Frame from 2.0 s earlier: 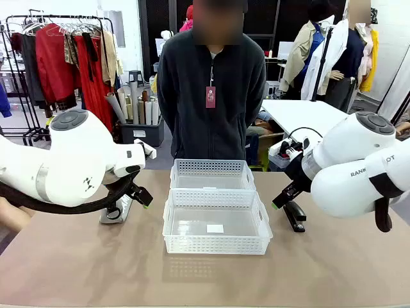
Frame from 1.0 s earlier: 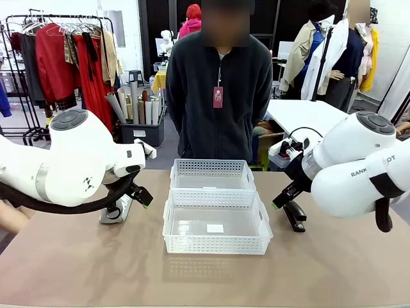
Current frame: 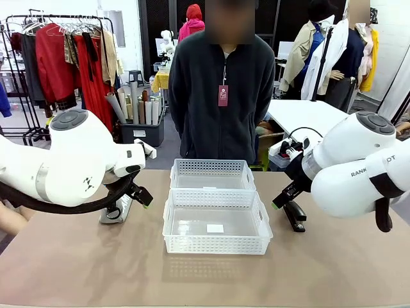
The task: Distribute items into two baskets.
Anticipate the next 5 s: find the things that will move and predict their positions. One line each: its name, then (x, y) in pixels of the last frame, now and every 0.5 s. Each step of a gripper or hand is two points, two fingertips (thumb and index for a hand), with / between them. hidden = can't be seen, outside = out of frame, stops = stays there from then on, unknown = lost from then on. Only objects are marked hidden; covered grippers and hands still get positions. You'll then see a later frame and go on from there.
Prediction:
robot's left gripper: (147, 205)/(126, 192) (144, 208)/(123, 196) (157, 190)/(133, 186) (159, 178)/(136, 181) (165, 180)/(141, 184) (177, 142)/(160, 163) (176, 99)/(167, 128) (172, 90)/(167, 120) (164, 81)/(161, 112) (150, 61)/(151, 95) (150, 62)/(151, 96)
robot's right gripper: (293, 192)/(274, 206) (280, 200)/(260, 211) (276, 187)/(256, 187) (280, 178)/(262, 170) (274, 181)/(255, 172) (253, 155)/(242, 129) (254, 128)/(250, 95) (260, 117)/(259, 84) (265, 111)/(267, 77) (277, 97)/(282, 62) (277, 98)/(282, 63)

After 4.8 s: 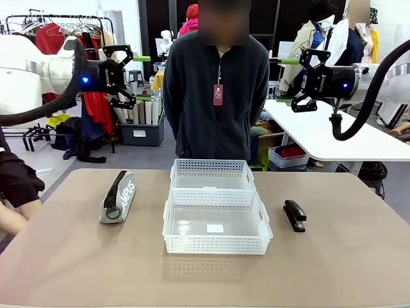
hand on the left: outside (173, 167)/(167, 171) (167, 160)/(157, 167) (161, 153)/(146, 163) (156, 146)/(136, 158) (156, 146)/(137, 158) (159, 144)/(139, 156) (161, 143)/(140, 155) (161, 144)/(140, 156) (162, 144)/(141, 157) (158, 146)/(136, 159)
robot's left gripper: (150, 62)/(152, 96) (150, 62)/(151, 96) (150, 62)/(151, 96) (150, 62)/(151, 96) (150, 62)/(151, 96) (151, 63)/(151, 97) (155, 86)/(143, 112) (139, 125)/(117, 130) (136, 146)/(114, 147) (131, 153)/(107, 152) (125, 176)/(99, 173)

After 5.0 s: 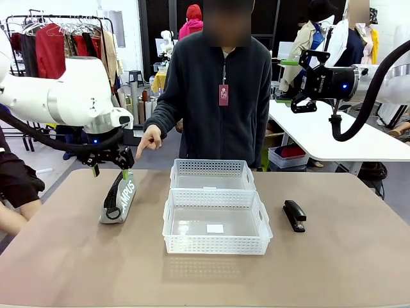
grey CAMPUS pencil pouch: (119, 198) (119, 198) (119, 198) (119, 198) (118, 183) (118, 160) (117, 136) (114, 108) (112, 90) stops
hand on the left: (158, 146)/(136, 159) (157, 148)/(135, 162) (156, 151)/(135, 163) (156, 150)/(135, 163) (159, 154)/(142, 165) (165, 160)/(153, 168) (170, 166)/(164, 172) (173, 169)/(169, 175) (173, 171)/(169, 176) (173, 170)/(169, 175) (186, 153)/(181, 162)
robot's left gripper: (125, 176)/(99, 173) (129, 189)/(103, 188) (128, 192)/(104, 191) (122, 194)/(111, 193) (119, 190)/(116, 190) (120, 183)/(117, 182) (118, 138)/(115, 138) (115, 99)/(112, 99) (113, 80)/(109, 80) stops

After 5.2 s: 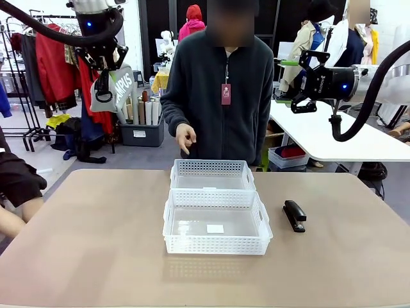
grey CAMPUS pencil pouch: (112, 89) (112, 89) (112, 89) (112, 89) (117, 91) (128, 98) (151, 109) (172, 119) (185, 127) (191, 137) (192, 139)
hand on the left: (195, 142)/(188, 154) (206, 144)/(193, 162) (205, 144)/(192, 162) (204, 142)/(192, 161) (204, 141)/(192, 161) (202, 141)/(190, 160) (203, 142)/(192, 161) (198, 146)/(189, 158) (189, 156)/(183, 161) (178, 166)/(173, 171) (176, 168)/(171, 173)
hand on the right: outside outside outside outside outside outside outside (254, 171)/(260, 176) (250, 155)/(261, 156) (228, 126)/(246, 116) (225, 120)/(244, 107)
robot's left gripper: (113, 82)/(110, 82) (113, 82)/(110, 82) (113, 82)/(110, 82) (113, 82)/(110, 82) (116, 86)/(113, 86) (127, 92)/(124, 91) (149, 104)/(147, 103) (168, 113)/(167, 112) (178, 124)/(178, 123) (184, 133)/(183, 132) (185, 134)/(185, 132)

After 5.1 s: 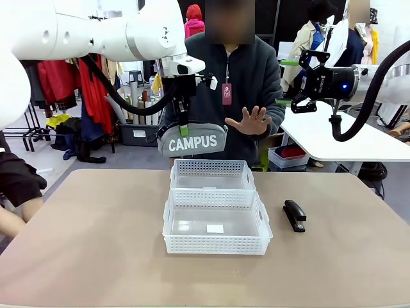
grey CAMPUS pencil pouch: (192, 139) (192, 139) (192, 139) (192, 139) (192, 139) (192, 139) (200, 146) (210, 158) (214, 167) (214, 173) (214, 180)
hand on the right: (225, 119)/(244, 107) (227, 117)/(247, 107) (238, 122)/(234, 126) (230, 144)/(231, 159) (228, 148)/(229, 165) (229, 148)/(229, 165) (230, 147)/(231, 163) (230, 146)/(232, 160) (230, 145)/(232, 157) (231, 144)/(233, 157) (238, 148)/(241, 161)
robot's left gripper: (185, 134)/(185, 133) (185, 134)/(185, 133) (185, 134)/(185, 133) (185, 134)/(185, 133) (185, 134)/(185, 133) (185, 134)/(185, 133) (191, 141)/(191, 140) (203, 152)/(203, 151) (206, 161)/(206, 160) (207, 168)/(207, 167) (207, 175)/(207, 174)

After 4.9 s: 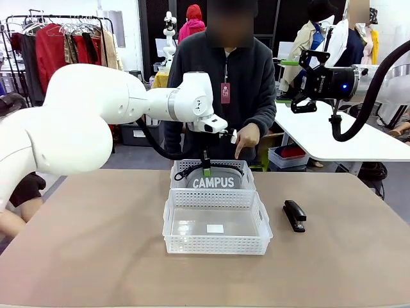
hand on the right: (235, 143)/(236, 158) (252, 169)/(258, 172) (250, 173)/(255, 178) (252, 175)/(256, 180) outside outside outside outside outside outside outside
robot's left gripper: (207, 174)/(207, 173) (207, 179)/(206, 177) (206, 181)/(206, 178) (207, 183)/(206, 174) (206, 181)/(205, 170) (206, 181)/(205, 170) (206, 181)/(205, 170) (208, 177)/(206, 167) (208, 152)/(197, 148) (199, 130)/(185, 134) (201, 132)/(187, 136)

